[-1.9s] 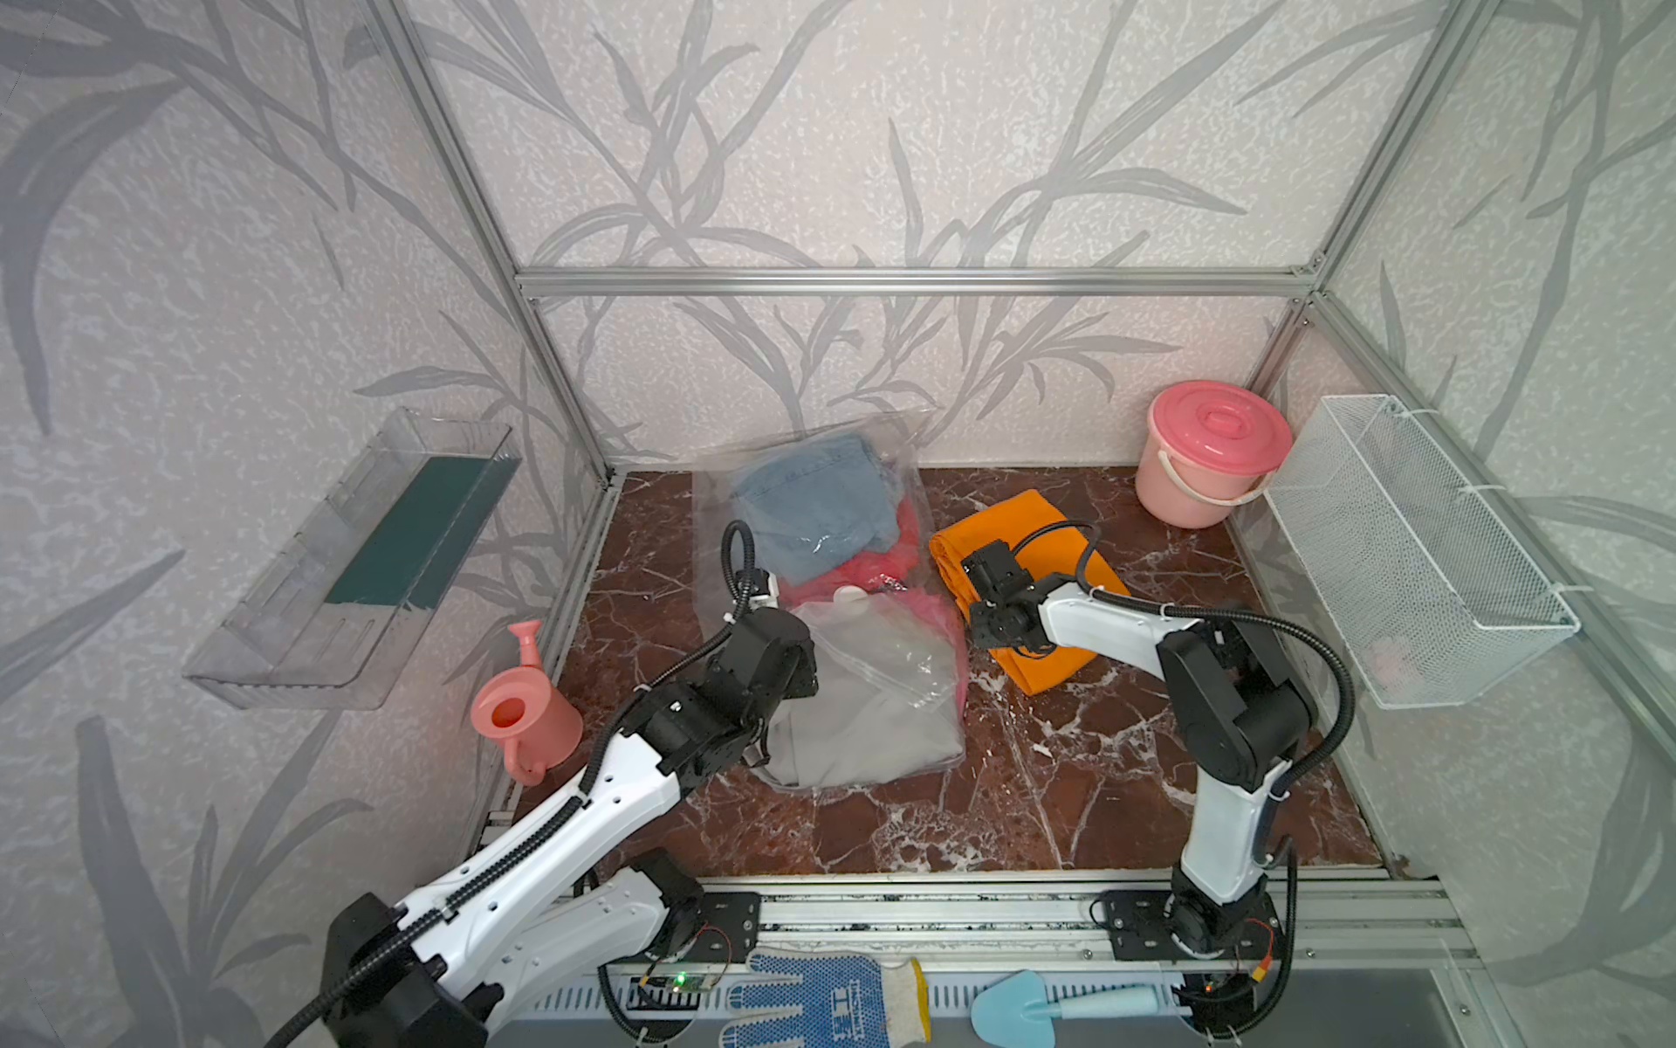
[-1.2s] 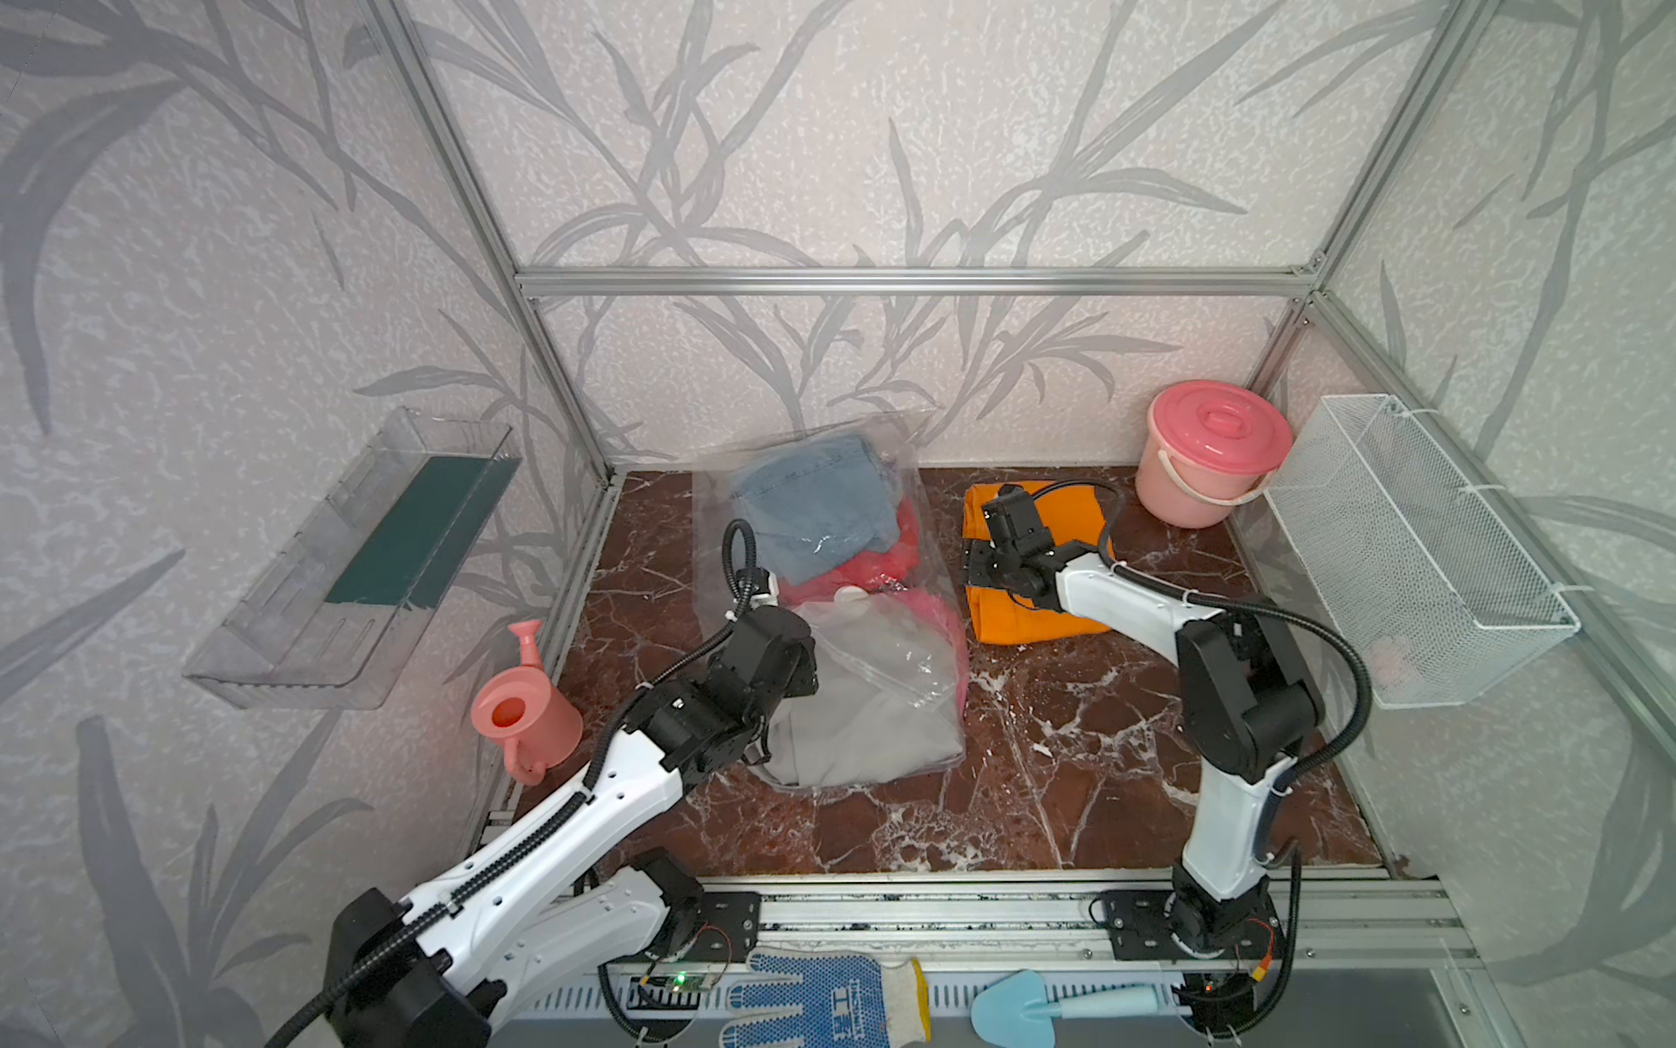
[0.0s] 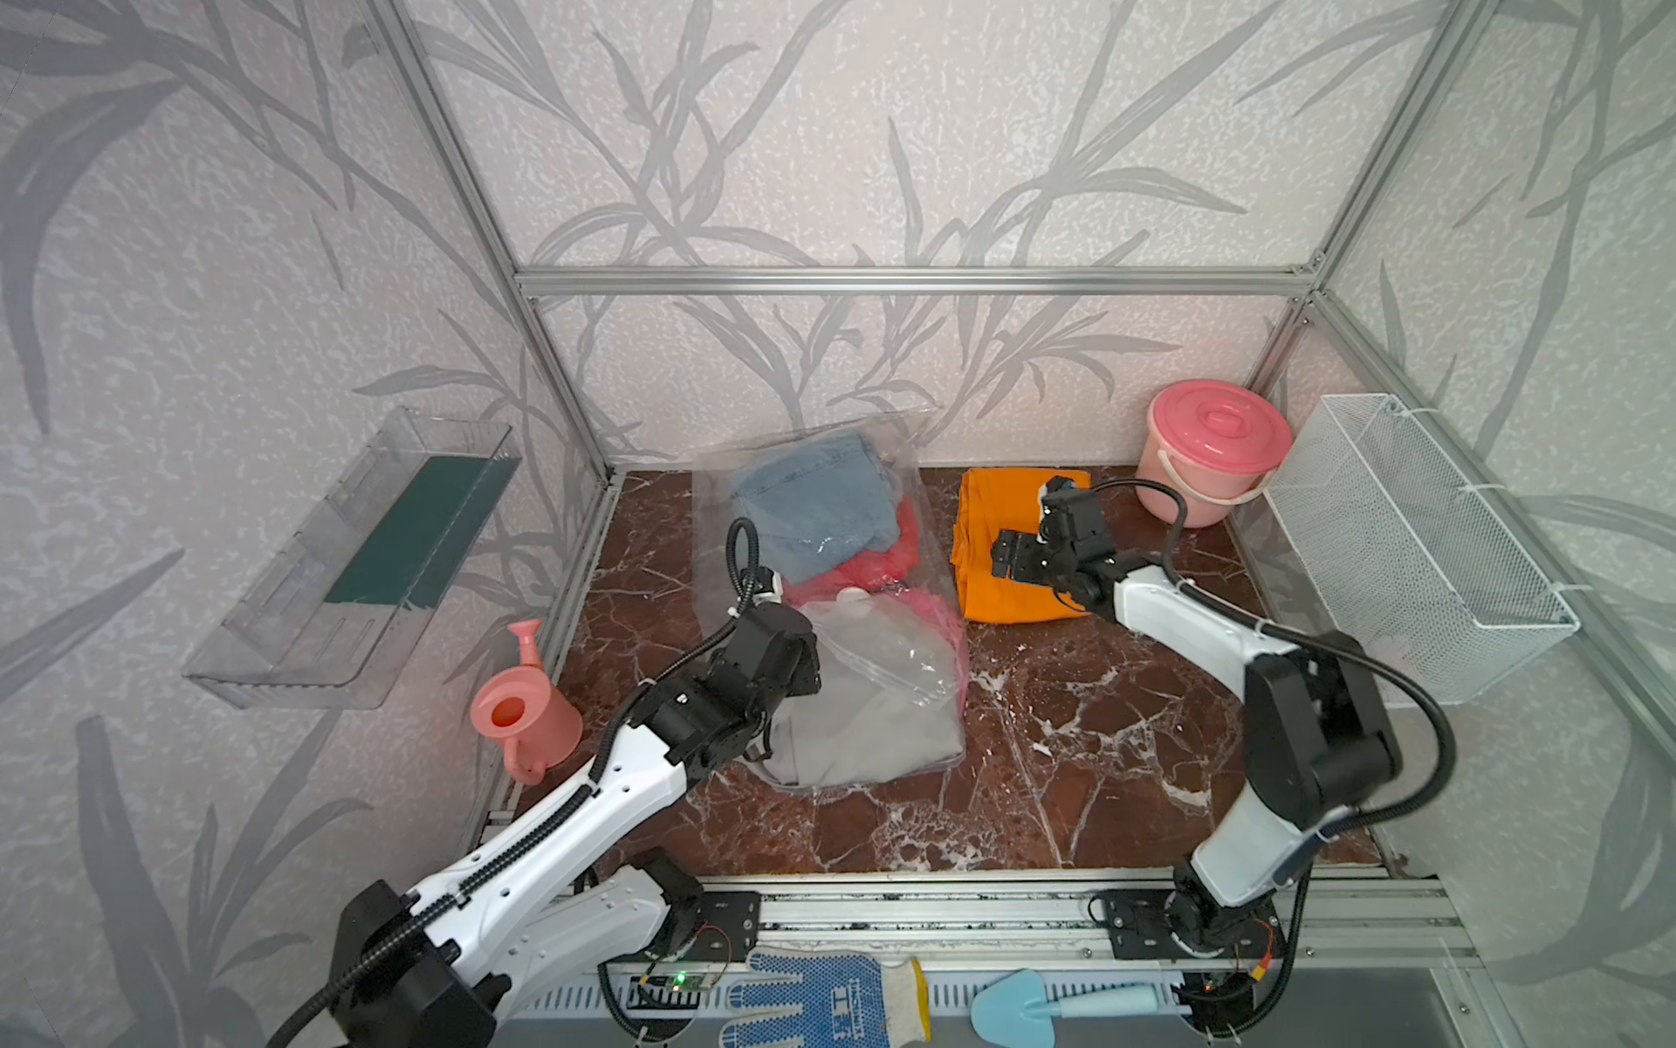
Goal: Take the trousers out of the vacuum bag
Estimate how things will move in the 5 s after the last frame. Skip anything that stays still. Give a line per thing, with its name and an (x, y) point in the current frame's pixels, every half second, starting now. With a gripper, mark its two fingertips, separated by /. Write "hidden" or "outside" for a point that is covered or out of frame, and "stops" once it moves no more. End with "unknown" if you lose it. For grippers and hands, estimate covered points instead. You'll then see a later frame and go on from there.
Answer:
robot's left gripper: (793, 641)/(795, 641) (824, 652)/(826, 652) (832, 653)/(834, 653) (829, 654)/(831, 654) stops
robot's right gripper: (993, 549)/(1047, 559) (983, 639)/(1036, 651) (977, 712)/(1024, 721) (915, 782)/(968, 785) (876, 785)/(926, 793) (864, 765)/(909, 779) (841, 736)/(885, 746) (857, 741)/(899, 753) (855, 735)/(896, 748) (839, 715)/(881, 724) (845, 720)/(885, 733)

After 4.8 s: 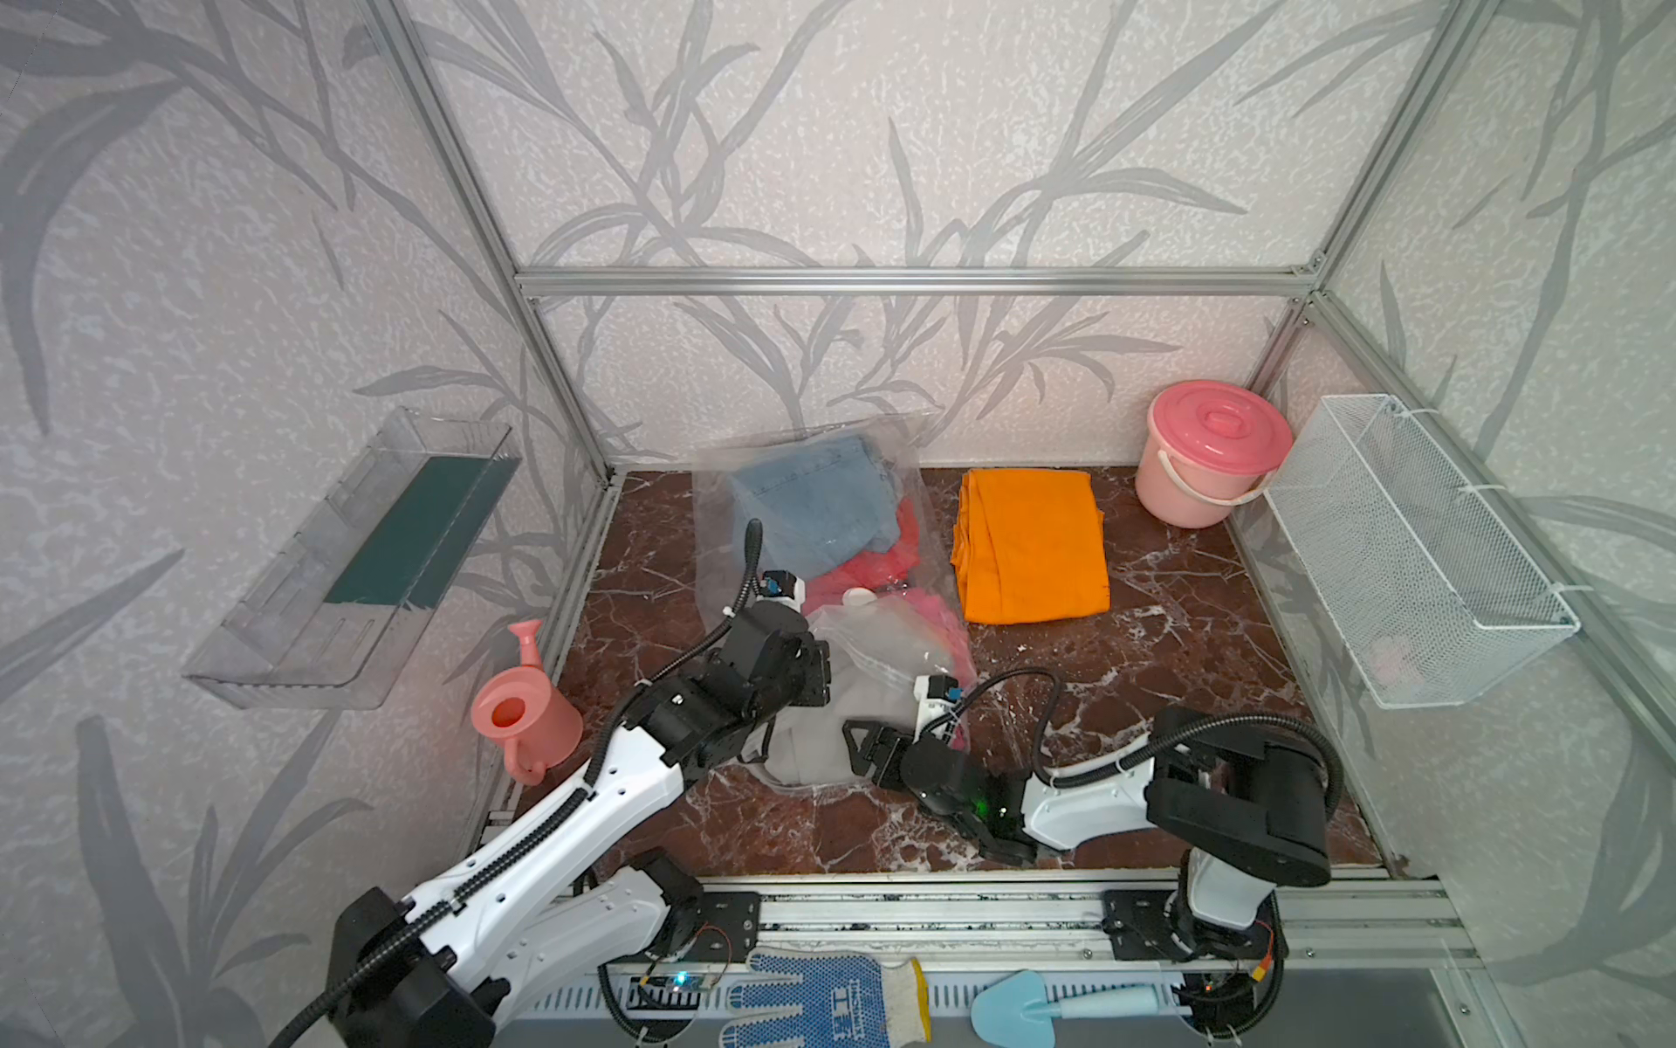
grey folded trousers: (862, 692) (858, 690) (855, 689) (854, 688) (854, 688) (854, 687) (847, 709) (854, 735) (868, 747) (921, 686) (989, 617)
robot's right gripper: (847, 725)/(889, 737) (830, 701)/(870, 710) (835, 701)/(875, 713) (853, 693)/(866, 697) (854, 697)/(878, 704) (857, 688)/(865, 690) (859, 713)/(866, 714) (860, 734)/(869, 734) (878, 736)/(887, 734) (930, 679)/(940, 675) (1006, 576)/(1016, 577)

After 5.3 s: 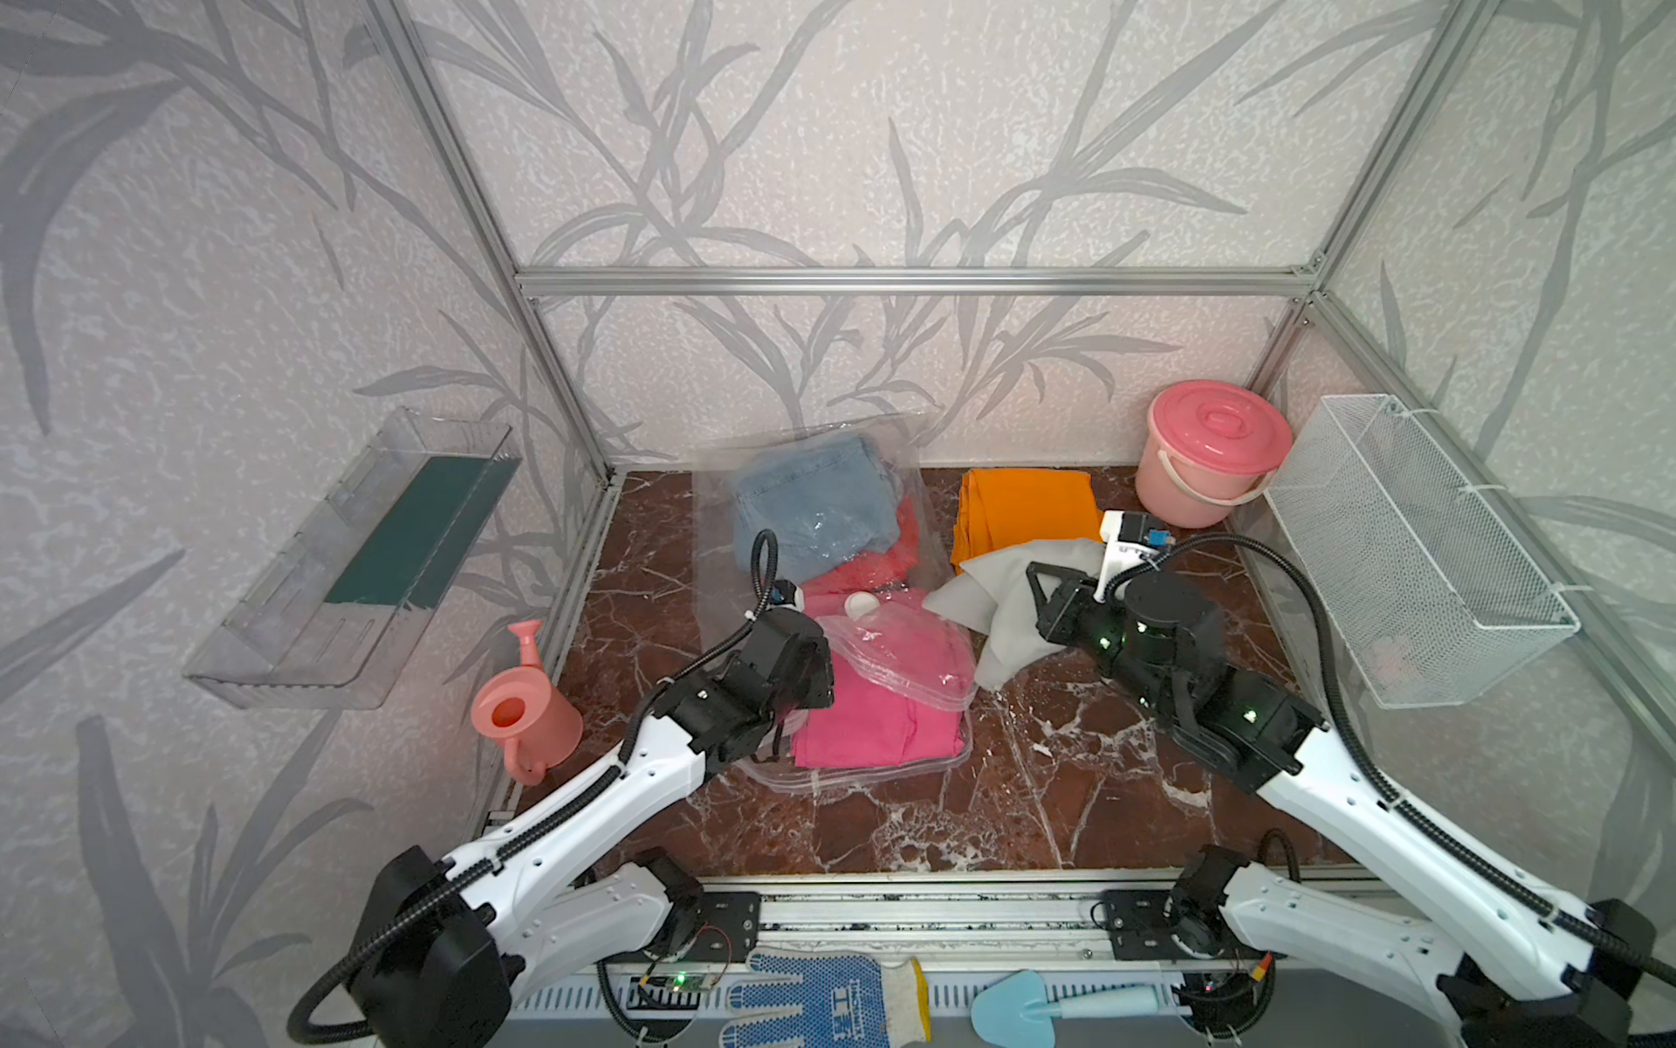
grey folded trousers: (1016, 603) (1003, 562) (992, 512) (995, 498) (985, 515) (1003, 537) stops
robot's right gripper: (1028, 568)/(1038, 570) (1012, 529)/(1020, 533) (999, 445)/(1006, 449) (998, 435)/(1004, 439) (1007, 520)/(1014, 524) (1025, 543)/(1040, 555) (1053, 530)/(1080, 551) (1048, 584)/(1073, 606) (1081, 553)/(1117, 580) (1036, 530)/(1073, 550) (1044, 539)/(1082, 556)

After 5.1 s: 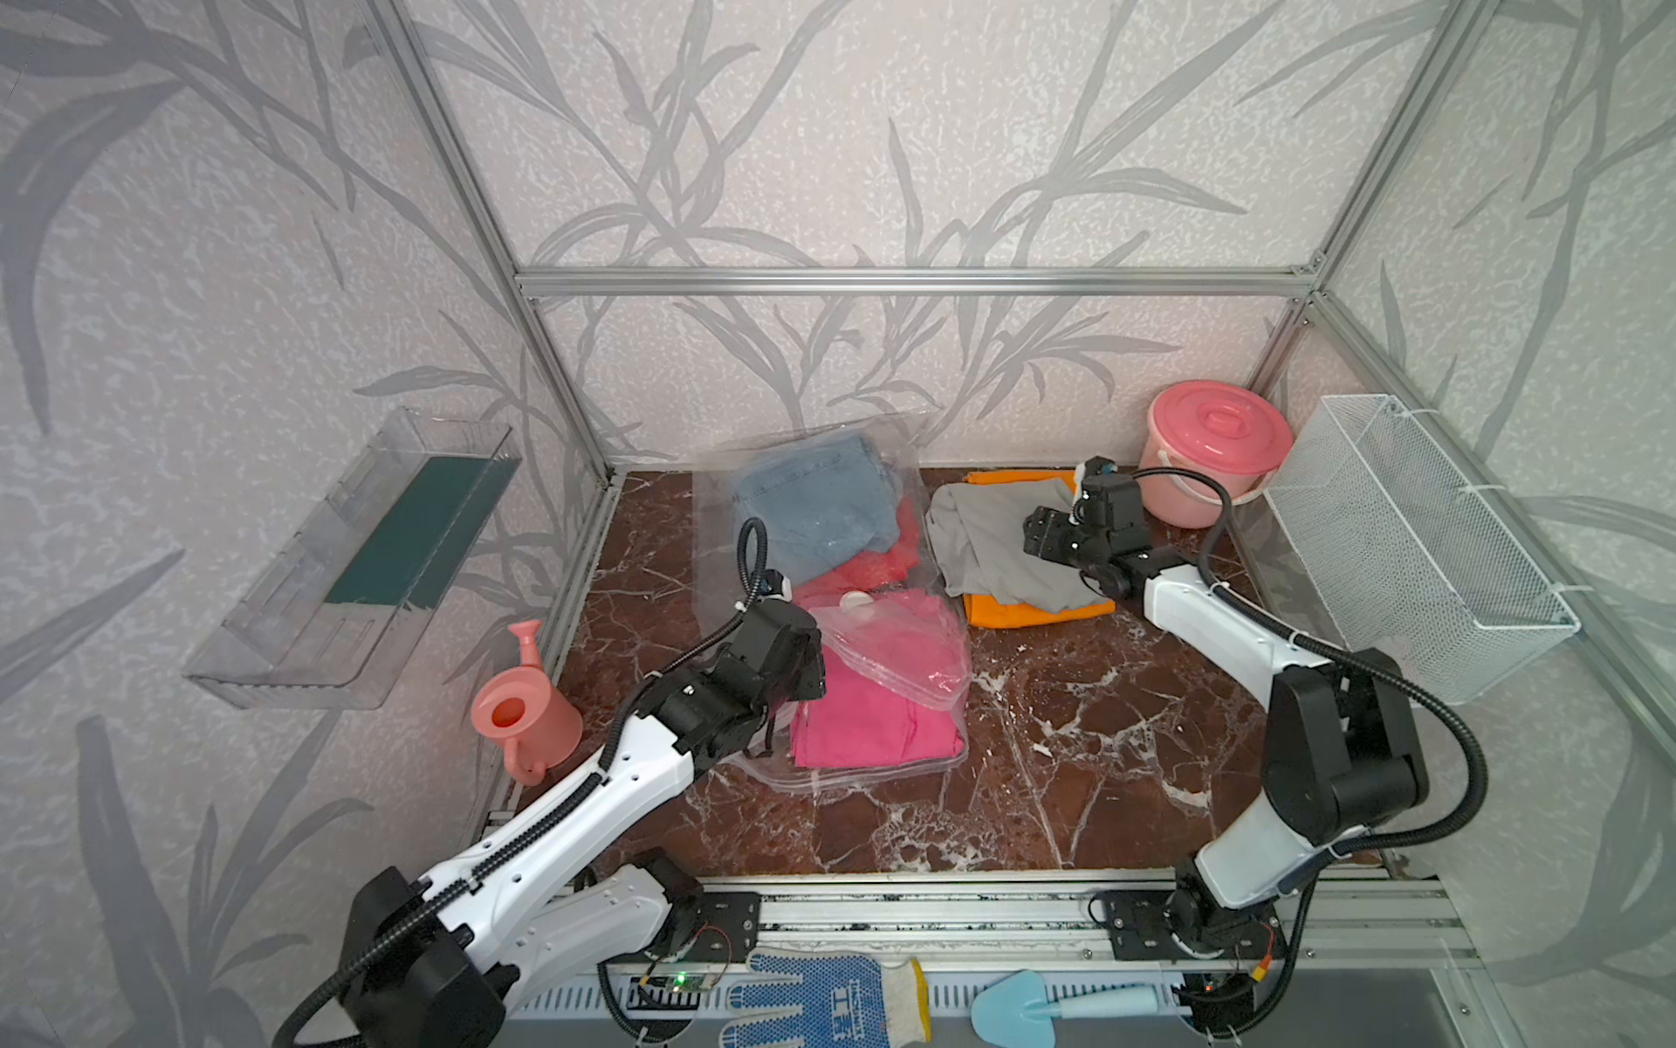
robot's right gripper: (1022, 524)/(1065, 535) (957, 565)/(991, 557) (974, 577)/(1006, 567) (984, 589)/(997, 585) (979, 579)/(982, 578) (955, 579)/(988, 576) (1016, 532)/(1056, 538) (1029, 543)/(1072, 559) (988, 604)/(1037, 615) (964, 651)/(1015, 652) (876, 766)/(932, 747)

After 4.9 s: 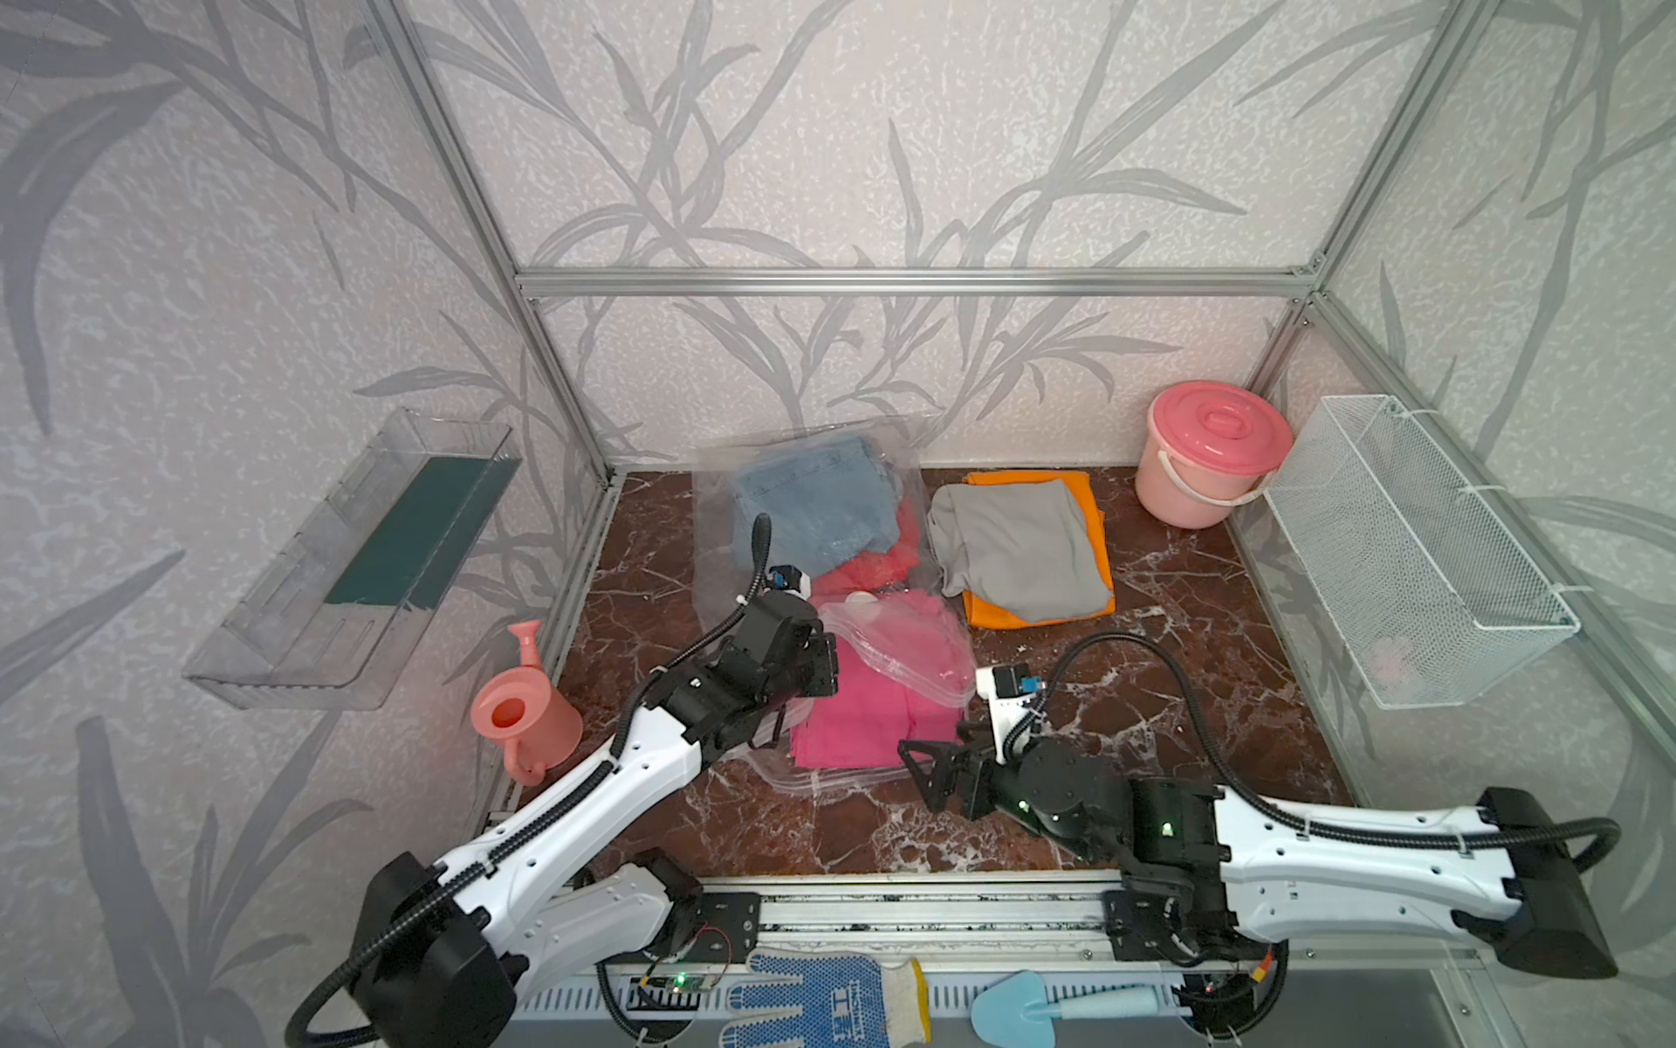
robot's right gripper: (901, 745)/(955, 727) (847, 769)/(903, 764) (862, 757)/(912, 770) (863, 762)/(912, 781) (846, 750)/(894, 769) (852, 740)/(898, 761) (845, 728)/(891, 748) (845, 704)/(891, 722) (846, 734)/(892, 755) (856, 712)/(884, 729) (865, 714)/(872, 717)

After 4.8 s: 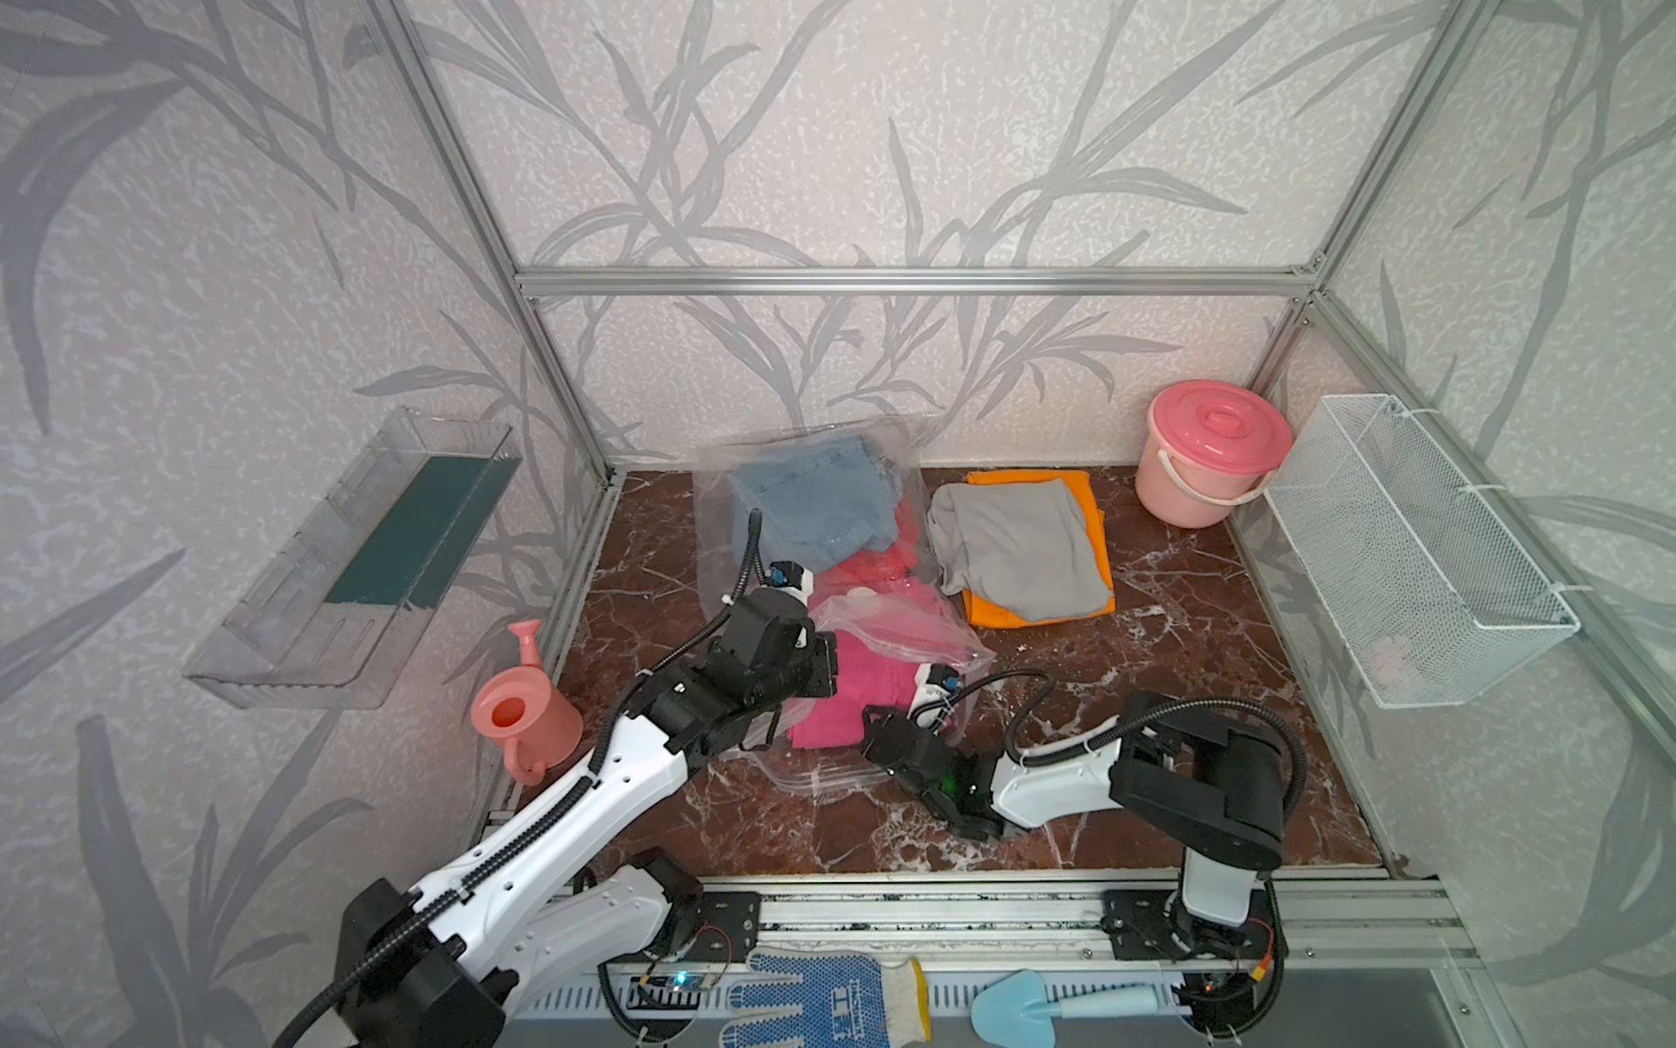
pink folded trousers: (872, 668) (869, 694) (867, 712) (867, 718) (867, 724) stops
robot's right gripper: (867, 709)/(873, 713) (871, 756)/(878, 759) (871, 758)/(897, 775) (885, 745)/(891, 748) (893, 776)/(904, 782) (884, 759)/(916, 782) (897, 753)/(905, 758) (891, 760)/(900, 763) (883, 749)/(892, 751) (871, 736)/(880, 735) (870, 722)/(879, 719)

